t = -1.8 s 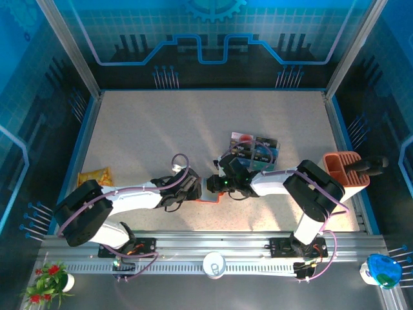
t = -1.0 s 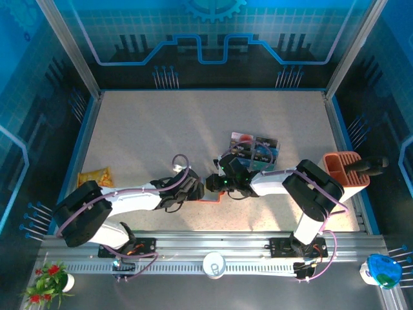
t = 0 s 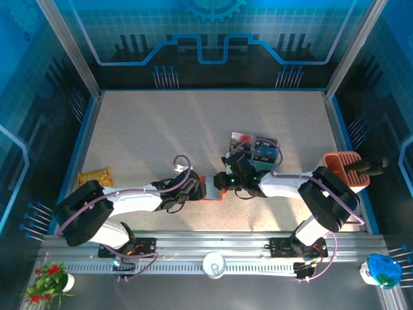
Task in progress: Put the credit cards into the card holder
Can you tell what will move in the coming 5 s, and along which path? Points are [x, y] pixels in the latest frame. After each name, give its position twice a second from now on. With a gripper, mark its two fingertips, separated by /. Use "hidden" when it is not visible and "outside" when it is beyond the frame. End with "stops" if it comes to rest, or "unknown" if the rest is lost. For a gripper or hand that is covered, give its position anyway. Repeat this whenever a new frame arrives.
robot's left gripper: [189, 189]/[202, 189] [190, 190]/[203, 190] [190, 190]/[204, 190] [192, 189]/[202, 189] [192, 188]/[202, 189] [192, 188]/[204, 189] [181, 188]/[197, 187] [170, 185]/[187, 183] [171, 189]/[188, 188] [177, 188]/[194, 188] [176, 189]/[193, 189]
robot's right gripper: [215, 181]/[217, 181] [213, 183]/[214, 183] [210, 182]/[210, 182] [206, 180]/[211, 181] [208, 176]/[216, 176] [204, 178]/[213, 179] [198, 179]/[207, 180] [191, 177]/[200, 179] [191, 177]/[200, 180] [193, 175]/[200, 178] [199, 161]/[206, 163]

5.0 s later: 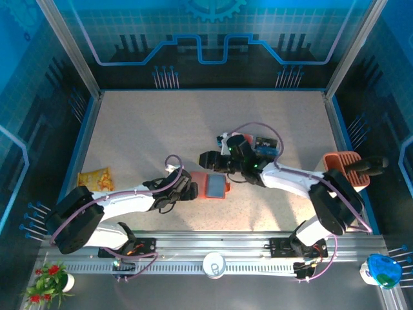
blue credit card: hidden hidden hidden [240, 163] [240, 163] [240, 163] [240, 163] [240, 161] hidden [221, 167] [217, 171]
robot's left gripper: [176, 189]/[193, 189] [176, 189]/[193, 188] [176, 189]/[193, 188] [176, 189]/[193, 188] [176, 189]/[193, 188] [176, 189]/[193, 188] [176, 189]/[193, 188] [176, 189]/[193, 188] [176, 187]/[194, 186] [180, 181]/[198, 182] [175, 186]/[192, 187]
robot's right gripper: [199, 161]/[207, 163] [223, 157]/[233, 152] [233, 161]/[240, 156] [236, 161]/[242, 156] [237, 162]/[241, 159] [237, 162]/[240, 158] [237, 161]/[241, 158] [237, 159]/[237, 158] [229, 155]/[229, 155] [225, 166]/[225, 166] [224, 176]/[224, 176]

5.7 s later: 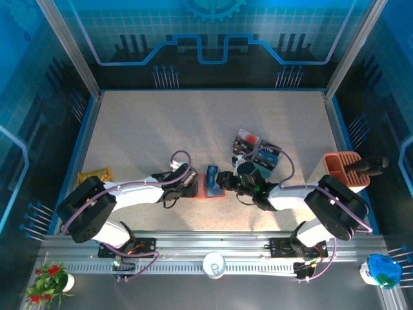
blue credit card: [212, 177] [211, 180] [210, 183] [208, 185] [205, 186] [202, 186] [200, 186] [200, 186] [196, 187] [193, 188] [192, 188]
robot's left gripper: [174, 186]/[192, 187] [174, 186]/[192, 187] [174, 186]/[192, 187] [174, 186]/[192, 187] [174, 186]/[192, 187] [174, 186]/[192, 187] [167, 187]/[185, 185] [166, 188]/[184, 186] [166, 188]/[184, 186] [166, 185]/[183, 183] [162, 190]/[180, 187]
robot's right gripper: [217, 176]/[217, 176] [215, 180]/[216, 180] [214, 183]/[214, 183] [214, 186]/[215, 186] [211, 186]/[211, 186] [205, 186]/[207, 186] [204, 180]/[208, 179] [204, 182]/[205, 182] [198, 184]/[198, 184] stops

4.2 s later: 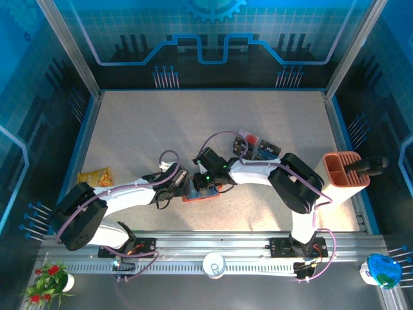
robot's left gripper: [166, 187]/[184, 186] [164, 188]/[182, 185] [162, 190]/[179, 187] [161, 190]/[179, 187] [162, 187]/[180, 184] [172, 175]/[191, 172] [179, 179]/[198, 178] [181, 182]/[200, 182] [181, 183]/[199, 184] [179, 183]/[197, 183] [179, 180]/[198, 180]
robot's right gripper: [196, 186]/[196, 186] [199, 184]/[199, 184] [200, 188]/[201, 187] [196, 187]/[197, 187] [200, 180]/[206, 179] [216, 181]/[225, 179] [222, 182]/[223, 182] [225, 188]/[226, 187] [225, 188]/[225, 188] [225, 188]/[226, 188] [222, 186]/[227, 185]

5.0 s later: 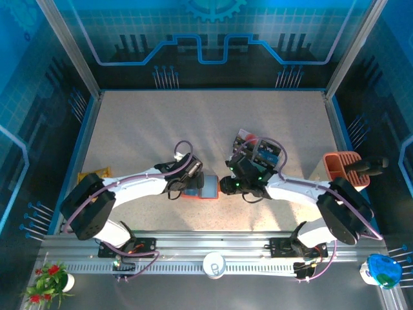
robot's left gripper: [179, 180]/[198, 180] [187, 180]/[203, 179] [185, 186]/[201, 185] [186, 185]/[203, 184] [187, 184]/[200, 184] [187, 184]/[199, 184] [184, 184]/[199, 183] [175, 180]/[193, 178] [161, 186]/[179, 181] [156, 186]/[175, 181] [162, 184]/[182, 179]
robot's right gripper: [222, 186]/[227, 185] [219, 180]/[219, 180] [214, 182]/[214, 182] [209, 183]/[210, 183] [209, 182]/[211, 182] [207, 179]/[214, 180] [205, 181]/[210, 181] [199, 179]/[206, 180] [183, 173]/[192, 175] [182, 177]/[191, 179] [191, 159]/[200, 162]

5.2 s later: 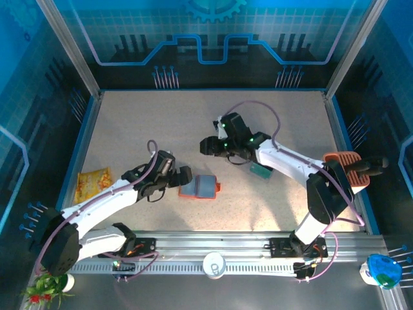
robot's right gripper: [201, 149]/[211, 150] [232, 156]/[239, 153] [251, 165]/[259, 162] [256, 168]/[262, 165] [258, 171]/[262, 169] [257, 169]/[264, 166] stops

